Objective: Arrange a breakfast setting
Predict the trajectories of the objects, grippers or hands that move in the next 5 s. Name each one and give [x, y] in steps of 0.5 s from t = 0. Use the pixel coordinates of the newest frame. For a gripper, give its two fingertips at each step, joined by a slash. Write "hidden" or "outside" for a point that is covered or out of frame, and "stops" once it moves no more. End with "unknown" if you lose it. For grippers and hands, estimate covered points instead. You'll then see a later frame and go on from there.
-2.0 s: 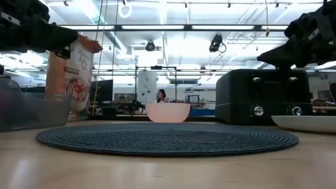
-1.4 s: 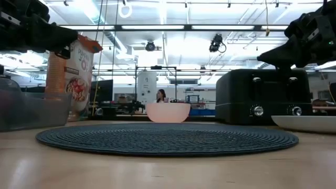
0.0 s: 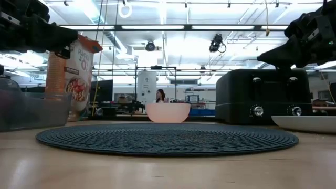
robot's left gripper: [79, 35]/[76, 34] [81, 28]/[79, 25] [81, 11]/[80, 9] outside outside outside [101, 14]/[111, 10] [83, 38]/[95, 38] [79, 43]/[89, 43] [85, 39]/[96, 38] [83, 43]/[97, 43]

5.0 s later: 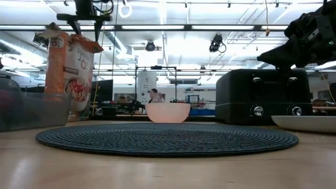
orange Pumpkin O's cereal box: [69, 78] [71, 78] [75, 77] [88, 75] [104, 72] [104, 71] [104, 71] [107, 69] stops
robot's left gripper: [83, 43]/[97, 43] [84, 55]/[97, 56] [91, 54]/[92, 54] [102, 47]/[102, 47] [115, 39]/[114, 39] [113, 38]/[114, 37] [113, 35]/[116, 28] [119, 24]/[122, 14] [122, 21]/[123, 9] [120, 12]/[122, 3] [119, 20]/[122, 12]
robot's right gripper: [259, 58]/[258, 59] [259, 58]/[258, 59] [259, 58]/[258, 59] [259, 58]/[258, 59] [258, 50]/[257, 51] [260, 18]/[259, 20] [261, 16]/[260, 19] [261, 17]/[260, 19] [261, 17]/[260, 20] [260, 22]/[258, 24] [260, 22]/[259, 24]

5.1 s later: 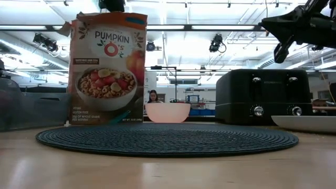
orange Pumpkin O's cereal box: [108, 70] [107, 72] [106, 73] [106, 75] [92, 73] [93, 78] stops
robot's left gripper: [120, 19]/[123, 12] [118, 21]/[121, 14] [116, 39]/[118, 32] [111, 46]/[111, 46] [102, 53]/[102, 53] [100, 56]/[100, 56] [99, 60]/[101, 60] [103, 47]/[108, 46] [104, 45]/[110, 42] [104, 46]/[114, 40] [103, 42]/[112, 37]

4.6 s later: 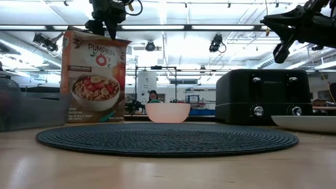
pale pink bowl: [168, 112] [168, 112] [168, 112] [168, 112] [168, 112] [168, 112] [168, 112] [167, 99] [165, 77] [164, 75] [167, 97]
robot's left gripper: [104, 45]/[114, 39] [102, 41]/[112, 36] [111, 19]/[122, 13] outside [178, 68]/[186, 66] [172, 102]/[179, 105] [169, 114]/[174, 115] [169, 112]/[169, 113] [163, 79]/[163, 79] [155, 74]/[155, 74] [165, 107]/[165, 107]
robot's right gripper: [262, 19]/[260, 21] [261, 19]/[260, 21] [261, 19]/[260, 22] [262, 17]/[261, 20] outside outside/[268, 1] outside/[267, 3] outside outside [261, 15]/[260, 17] [264, 8]/[263, 10]

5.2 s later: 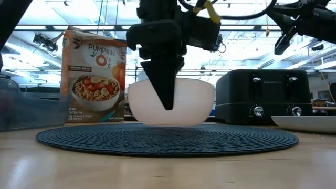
pale pink bowl: [171, 102] [169, 102] [166, 103] [166, 107] stops
robot's left gripper: [170, 108]/[170, 108] [166, 109]/[166, 109] [159, 109]/[158, 109] [160, 108]/[158, 107] [170, 56]/[170, 48] outside [104, 19]/[119, 15] [103, 33]/[115, 27] [109, 45]/[117, 40] [111, 50]/[115, 48] [114, 44]/[114, 44]
robot's right gripper: [264, 8]/[263, 11] [264, 8]/[263, 11] [264, 8]/[263, 11] [264, 8]/[263, 11] [264, 9]/[262, 12] [263, 11]/[262, 13] [261, 16]/[260, 20] [259, 21]/[257, 24] [259, 20]/[257, 24] [259, 20]/[257, 24] [257, 23]/[256, 29]

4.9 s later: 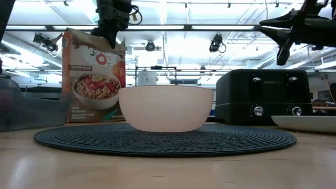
orange Pumpkin O's cereal box: [94, 78] [113, 47] [127, 21] [128, 9] [133, 2] [141, 1] [145, 1] [153, 1] [172, 1] [209, 1] [246, 1]
robot's left gripper: [113, 47]/[114, 47] [125, 6]/[125, 6] outside outside outside outside outside outside outside outside outside
robot's right gripper: [257, 24]/[256, 29] outside/[245, 9] [207, 14]/[205, 35] [180, 29]/[177, 53] [170, 5]/[162, 29] outside/[164, 18] outside/[167, 9] outside/[171, 1] outside outside outside

